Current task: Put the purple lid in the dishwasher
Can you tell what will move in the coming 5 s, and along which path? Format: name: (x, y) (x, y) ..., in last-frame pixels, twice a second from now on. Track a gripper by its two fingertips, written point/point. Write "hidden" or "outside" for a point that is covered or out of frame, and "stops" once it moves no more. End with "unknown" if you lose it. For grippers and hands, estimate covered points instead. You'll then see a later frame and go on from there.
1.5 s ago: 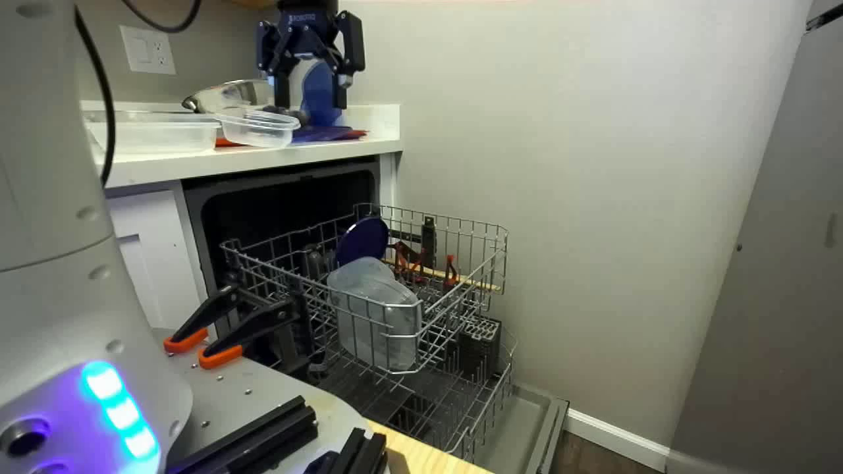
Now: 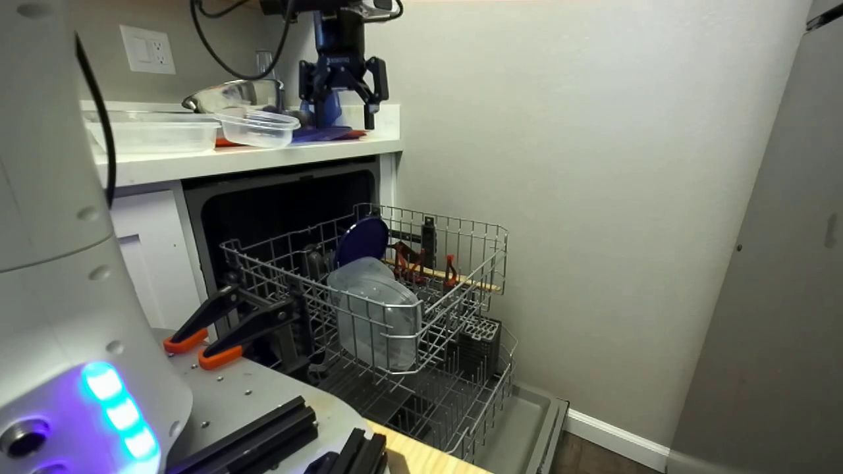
gripper: (368, 130)/(324, 129) (371, 129)/(334, 130) (368, 116)/(334, 116) (361, 118)/(329, 113) (357, 118)/(329, 107) (357, 118)/(329, 107) (359, 120)/(331, 109) (357, 130)/(331, 116) (346, 141)/(322, 126) (344, 140)/(321, 123) (341, 138)/(320, 119)

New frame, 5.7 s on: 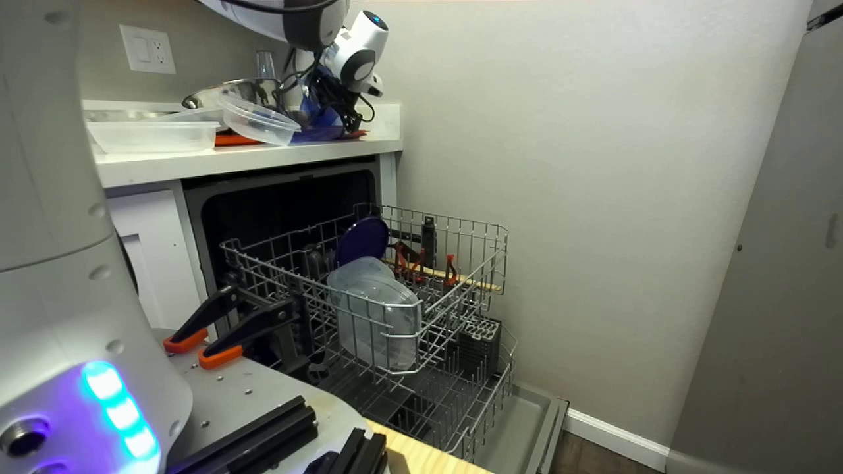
purple lid: (315, 132) (312, 130) (309, 129) (307, 127) (309, 119) (314, 110) (338, 89) (370, 63) (381, 77) (386, 100) (392, 123)
gripper: (342, 137)/(322, 117) (337, 139)/(317, 119) (332, 138)/(313, 119) (323, 133)/(314, 124) (328, 111)/(327, 109) (340, 93)/(338, 91) (362, 67)/(360, 66) (387, 39)/(385, 38) (397, 38)/(395, 38) (394, 48)/(392, 49) (402, 92)/(401, 93)

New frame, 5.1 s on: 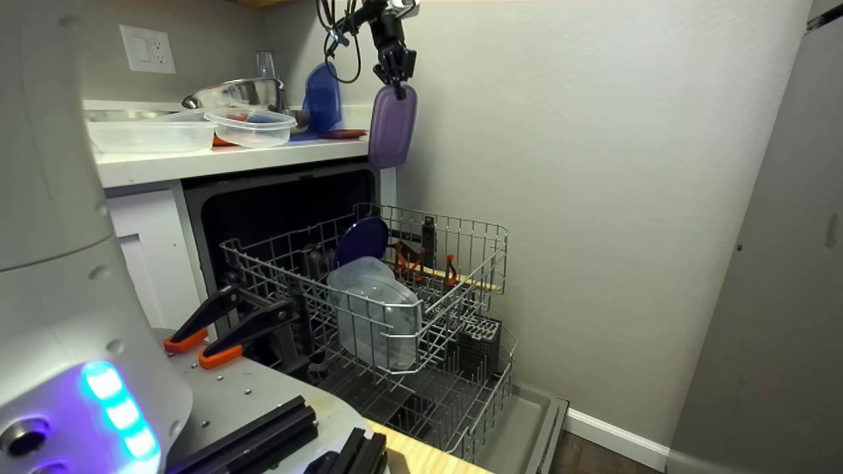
purple lid: (393, 126) (396, 159) (398, 174) (410, 175) (423, 178) (432, 192) (435, 211) (440, 221) (441, 219) (432, 196) (428, 197)
gripper: (404, 100)/(402, 100) (409, 138)/(407, 139) (411, 149)/(409, 149) (412, 148)/(410, 149) (435, 146)/(434, 147) (439, 160)/(437, 162) (442, 182)/(441, 183) (444, 191)/(442, 192) (444, 191)/(442, 192) (441, 163)/(439, 164) (437, 165)/(435, 166)

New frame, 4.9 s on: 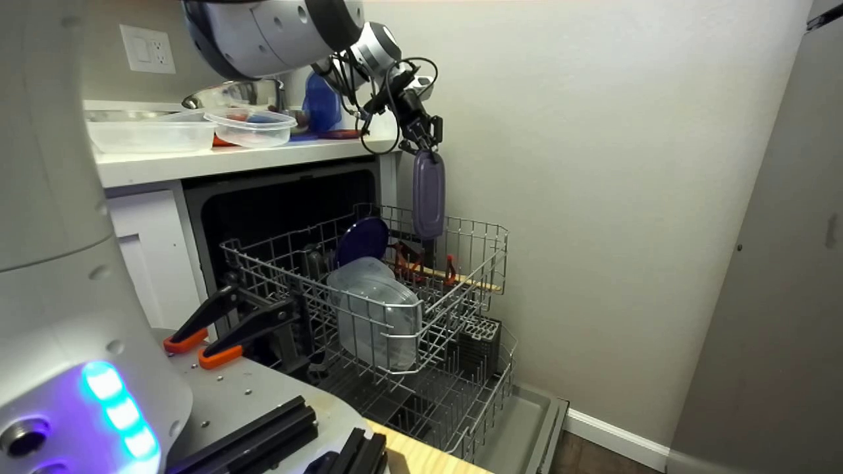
purple lid: (428, 195) (428, 212) (433, 225) (439, 229) (435, 235) (425, 240) (429, 240) (435, 245) (435, 258) (425, 271) (425, 271)
gripper: (438, 163)/(436, 164) (437, 181)/(435, 182) (440, 195)/(438, 196) (450, 197)/(448, 198) (447, 204)/(445, 205) (434, 211)/(432, 212) (441, 210)/(439, 211) (447, 213)/(445, 214) (451, 214)/(442, 218) (457, 209)/(436, 218) (459, 205)/(432, 217)

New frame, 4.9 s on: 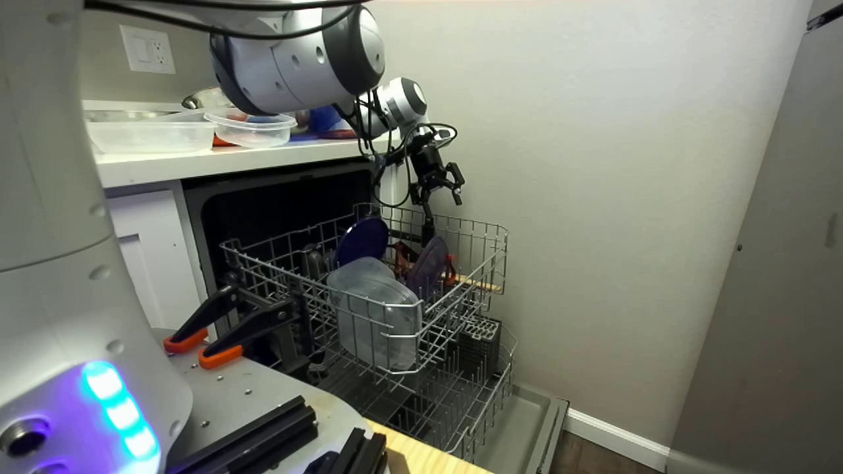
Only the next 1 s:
gripper: (459, 205)/(432, 217) (459, 202)/(432, 214) (455, 183)/(430, 195)

